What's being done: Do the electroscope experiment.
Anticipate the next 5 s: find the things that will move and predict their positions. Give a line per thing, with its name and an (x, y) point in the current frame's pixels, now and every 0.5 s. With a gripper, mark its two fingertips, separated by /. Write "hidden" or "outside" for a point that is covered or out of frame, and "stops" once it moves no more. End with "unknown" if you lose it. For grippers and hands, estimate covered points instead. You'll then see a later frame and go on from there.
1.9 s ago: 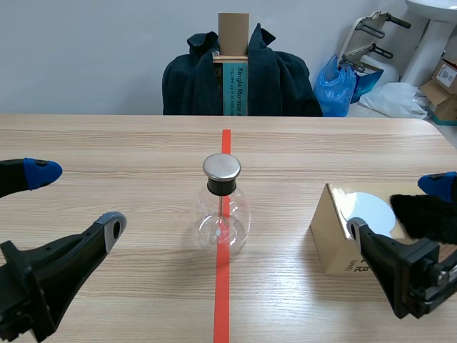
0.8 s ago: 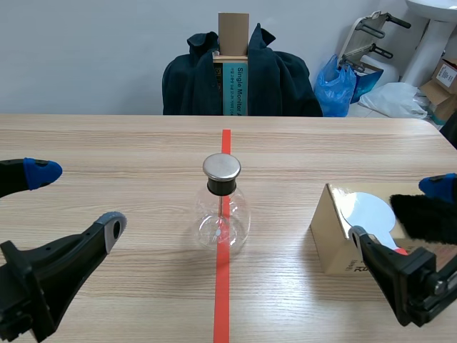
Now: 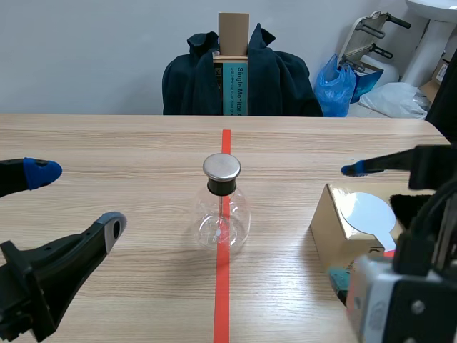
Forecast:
white round paddle with red-taped handle: (374, 224) (374, 224) (374, 224) (374, 224) (374, 222) (373, 221) (406, 194) hidden hidden hidden (309, 81)
robot's left gripper: (53, 172)/(111, 212) (53, 172)/(111, 212) (53, 172)/(111, 212) (53, 172)/(111, 212) (53, 172)/(112, 212) (53, 172)/(112, 212) (56, 176)/(107, 212) (61, 206)/(61, 207) (69, 215)/(69, 215) (142, 226)/(142, 226) (176, 222)/(176, 222)
robot's right gripper: (331, 275)/(344, 182) outside/(382, 275) (388, 289)/(411, 228) (382, 276)/(403, 218) (390, 264)/(401, 232) (395, 250)/(395, 249) (416, 225)/(417, 224) outside outside outside (324, 118)/(325, 117)

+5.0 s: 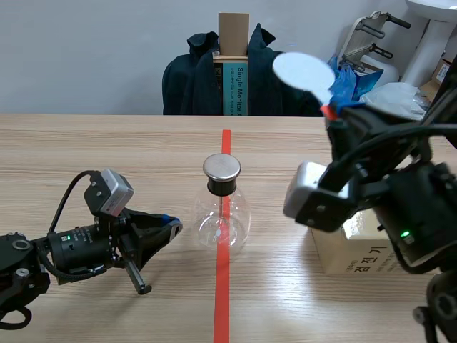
white round paddle with red-taped handle: (309, 81) (276, 141) (233, 156) (226, 162) (249, 157) (271, 152) (267, 154) (236, 162) (259, 156) (281, 150) (308, 114)
robot's right gripper: (324, 118)/(325, 117) (294, 165)/(294, 164) (257, 179)/(258, 179) (252, 184)/(252, 184) (278, 174)/(278, 174) (300, 170)/(301, 169) (280, 175)/(280, 174) (253, 187)/(253, 186) (257, 185)/(257, 184) (297, 171)/(297, 170) (312, 153)/(313, 153)

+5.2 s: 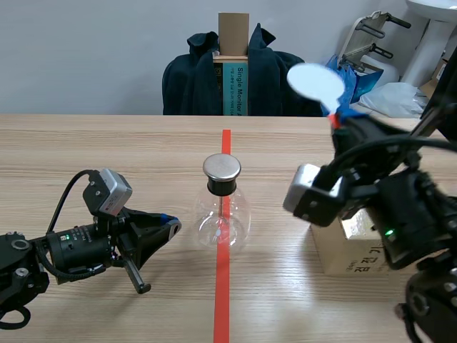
white round paddle with red-taped handle: (320, 91) hidden hidden (453, 209) (452, 213) (451, 219) (437, 230) (439, 230) (440, 230) (449, 221) (448, 222)
robot's left gripper: (175, 222)/(175, 222) (167, 226)/(167, 226) (94, 161)/(114, 211) (41, 175)/(60, 254) stops
robot's right gripper: (343, 111)/(343, 110) outside outside outside outside (455, 267)/(456, 267) outside outside outside outside outside

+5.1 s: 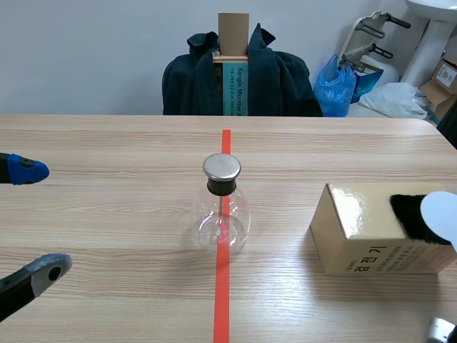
white round paddle with red-taped handle: (448, 223) hidden hidden hidden hidden hidden (335, 34) (268, 155) (248, 166) (228, 178) (232, 174)
robot's left gripper: (38, 174)/(59, 251) (38, 174)/(59, 251) (38, 174)/(59, 251) (38, 174)/(59, 251) (55, 208)/(55, 208) (125, 227)/(125, 227) (171, 234)/(171, 234) stops
robot's right gripper: outside (449, 269)/(449, 268) outside outside outside outside (326, 59)/(327, 57) (296, 179)/(297, 178) (279, 184)/(279, 183) (250, 202)/(250, 201) (258, 191)/(258, 190)

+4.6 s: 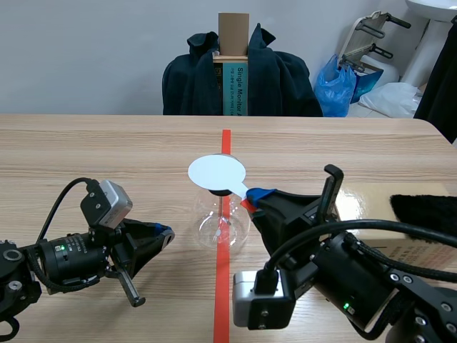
white round paddle with red-taped handle: (224, 180) (234, 172) (244, 164) (253, 156) (244, 160) (252, 159) (296, 147) (259, 157) (236, 164) stops
robot's right gripper: (250, 202)/(250, 201) (266, 180)/(266, 179) (299, 167)/(299, 166) (274, 177)/(274, 176) (257, 186)/(257, 185) (279, 176)/(279, 175) (310, 167)/(311, 166) (281, 175)/(281, 174) (257, 186)/(257, 185) stops

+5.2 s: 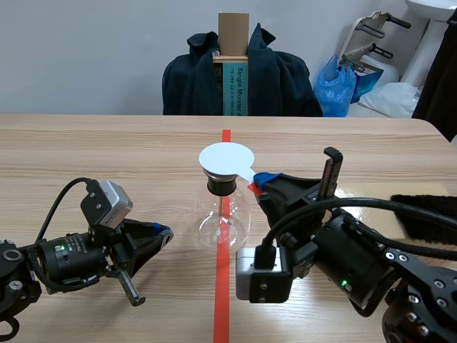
white round paddle with red-taped handle: (232, 165) (232, 165) (236, 164) (257, 156) (290, 148) (266, 155) (243, 161) (244, 161) (287, 149) (264, 155) (250, 159)
robot's right gripper: (257, 186)/(257, 185) (257, 186)/(257, 185) (257, 186)/(257, 185) (275, 178)/(275, 177) (310, 167)/(311, 166) (288, 173)/(288, 172) (258, 186)/(258, 185) (263, 184)/(263, 183) (306, 168)/(306, 167) (297, 171)/(297, 170) (257, 187)/(257, 186)

